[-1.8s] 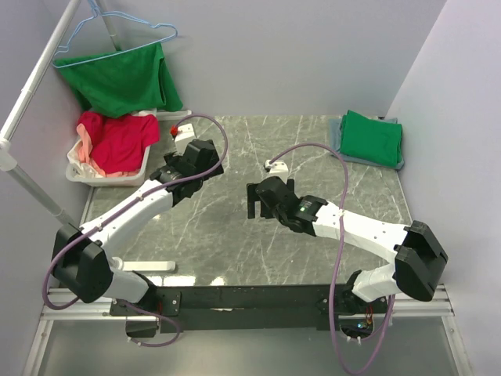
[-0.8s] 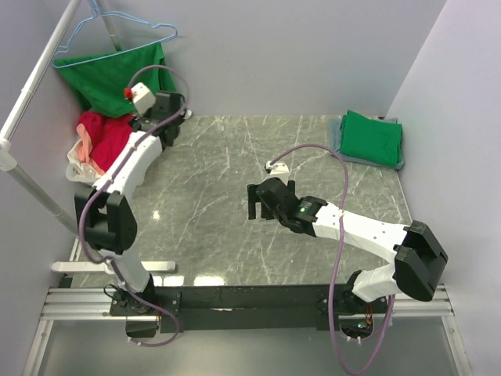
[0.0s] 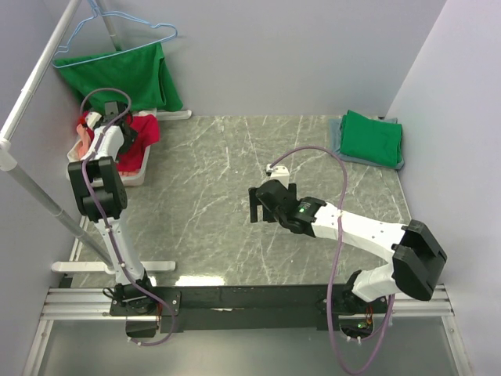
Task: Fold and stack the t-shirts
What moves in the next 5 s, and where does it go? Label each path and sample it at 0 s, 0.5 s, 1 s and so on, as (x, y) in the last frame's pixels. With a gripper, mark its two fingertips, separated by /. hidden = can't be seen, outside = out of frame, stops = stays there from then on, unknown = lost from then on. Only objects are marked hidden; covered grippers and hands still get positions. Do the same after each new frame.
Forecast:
red t-shirt: (120, 142) (120, 141) (126, 132) (146, 127) (167, 134) (169, 143) (172, 152) (172, 154) (177, 152) (204, 151) (253, 160)
salmon pink t-shirt: (106, 153) (106, 153) (107, 151) (115, 152) (127, 156) (133, 161) (140, 166) (141, 167) (141, 167) (139, 163) (137, 158)
robot's left gripper: (118, 160)/(130, 143) (126, 150)/(126, 150) (132, 128)/(132, 128) (178, 108)/(178, 108) (183, 98)/(183, 98) (190, 122)/(203, 117) (194, 161)/(208, 157) (200, 167)/(210, 164) (209, 163)/(209, 163) (255, 132)/(255, 132) (311, 140)/(311, 140)
robot's right gripper: (254, 211)/(279, 208) (253, 213)/(278, 209) (255, 212)/(280, 209) (287, 183)/(311, 190) (291, 184)/(315, 192) (288, 187)/(312, 194) (288, 189)/(312, 196) (288, 191)/(312, 197) (290, 191)/(314, 197) (317, 186)/(340, 197) (332, 183)/(354, 198)

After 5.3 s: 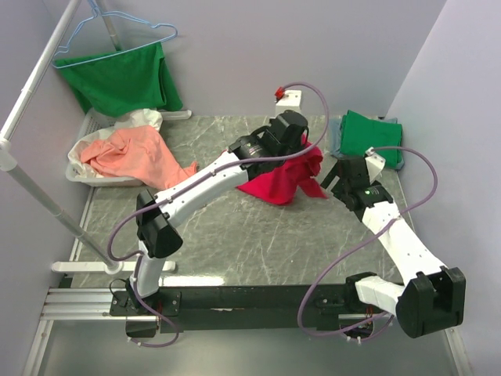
red t-shirt: (282, 172) (262, 178) (258, 179) stops
salmon pink t-shirt: (137, 157) (137, 157) (137, 157) (137, 157) (137, 157) (135, 156) (127, 152) (124, 152) (119, 153) stops
robot's left gripper: (295, 138)/(295, 138) (244, 171)/(244, 171) (212, 185)/(227, 181) (192, 183)/(207, 177) (192, 191)/(202, 186) (193, 186)/(193, 186) (157, 129)/(157, 129) (104, 132)/(104, 132) (89, 141)/(100, 128) (131, 135)/(146, 124) (180, 164)/(197, 158)
robot's right gripper: (330, 183)/(352, 197) (315, 184)/(337, 195) (309, 186)/(331, 196) (303, 191)/(326, 199) (306, 191)/(328, 200) (306, 191)/(329, 200) (305, 191)/(328, 200) (305, 191)/(327, 200) (302, 194)/(324, 202) (296, 195)/(318, 202) (286, 187)/(308, 193)

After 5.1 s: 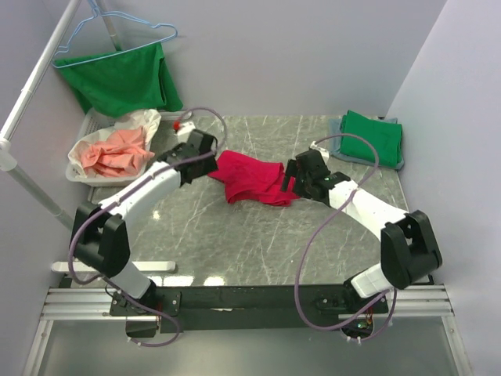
red t-shirt: (254, 179) (254, 179) (254, 179) (254, 179) (255, 180) (255, 181) (236, 184) (215, 188) (203, 193) stops
robot's left gripper: (192, 172)/(209, 166) (228, 187)/(241, 186) (252, 178)/(266, 179) (263, 179)/(277, 181) (259, 178)/(266, 179) (240, 170)/(240, 170) (188, 135)/(188, 135) (149, 158)/(149, 158) (132, 166)/(132, 166) (136, 168)/(136, 168) (137, 170)/(137, 170)
robot's right gripper: (284, 187)/(307, 193) (282, 185)/(304, 191) (294, 185)/(312, 193) (300, 190)/(317, 199) (301, 191)/(319, 200) (301, 192)/(318, 201) (294, 188)/(312, 197) (266, 174)/(283, 179) (247, 184)/(257, 186) (233, 183)/(242, 185) (239, 187)/(239, 187)

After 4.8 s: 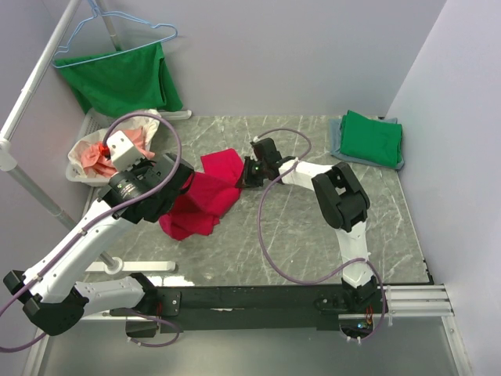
red t-shirt: (200, 194) (211, 190) (221, 164) (223, 167) (226, 179) (228, 191) stops
robot's left gripper: (138, 170)/(138, 170) (135, 162)/(135, 162) (127, 131)/(127, 131) (133, 118)/(133, 118) (185, 159)/(185, 159) (177, 140)/(178, 140) (163, 151)/(178, 140) (175, 187)/(190, 180) (192, 236)/(207, 231) (192, 251)/(205, 246) (196, 254)/(202, 252)
robot's right gripper: (236, 187)/(236, 187) (261, 167)/(261, 167) (312, 146)/(312, 146) (328, 155)/(328, 155) (298, 181)/(298, 181) (290, 159)/(290, 159) (298, 154)/(309, 159) (303, 175)/(315, 180) (303, 181)/(314, 186) (302, 185)/(312, 188) (301, 186)/(311, 190)

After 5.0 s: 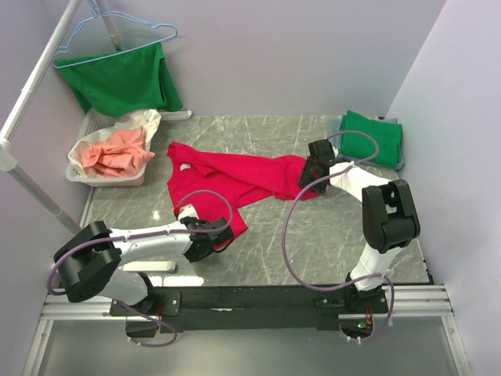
red t-shirt: (229, 192) (229, 191) (230, 185) (231, 182) (232, 182) (230, 183) (228, 182) (233, 186) (241, 185) (247, 182) (248, 182)
robot's left gripper: (195, 255)/(202, 251) (200, 252)/(200, 252) (186, 231)/(186, 231) (179, 217)/(179, 217) (170, 214)/(170, 214) (161, 210)/(161, 210) (151, 208)/(151, 208) (139, 205)/(139, 205) (137, 204)/(137, 204) (142, 209)/(142, 209) (145, 206)/(145, 206)
robot's right gripper: (301, 186)/(311, 190) (302, 186)/(312, 190) (302, 187)/(312, 191) (306, 187)/(306, 187) (303, 186)/(307, 188) (300, 189)/(302, 189) (301, 186)/(301, 186) (310, 174)/(310, 174) (305, 156)/(305, 156) (299, 135)/(309, 139) (319, 159)/(332, 165)

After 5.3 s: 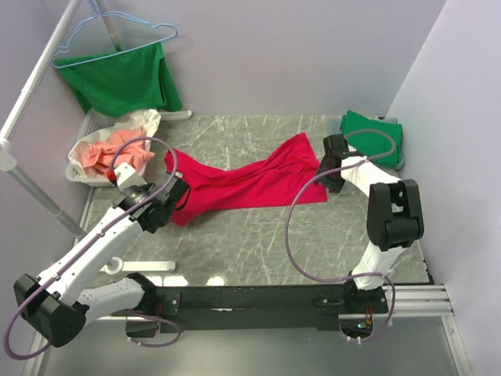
red t-shirt: (248, 182) (248, 182) (247, 182) (244, 178) (237, 175) (222, 174) (214, 173) (244, 163) (212, 141) (216, 157) (241, 193)
robot's left gripper: (146, 207)/(146, 207) (147, 207)/(147, 207) (147, 208)/(147, 208) (143, 189)/(143, 189) (129, 135)/(129, 135) (89, 92)/(89, 92) (66, 61)/(66, 61) (159, 22)/(159, 22) (91, 31)/(91, 31) (25, 48)/(25, 48) (158, 39)/(158, 39)
robot's right gripper: (319, 185)/(330, 190) (321, 194)/(330, 199) (323, 197)/(323, 197) (330, 185)/(330, 185) (350, 157)/(350, 157) (372, 156)/(372, 156) (381, 148)/(381, 148) (371, 113)/(371, 113) (390, 120)/(390, 120) (404, 130)/(404, 130) (368, 108)/(368, 108)

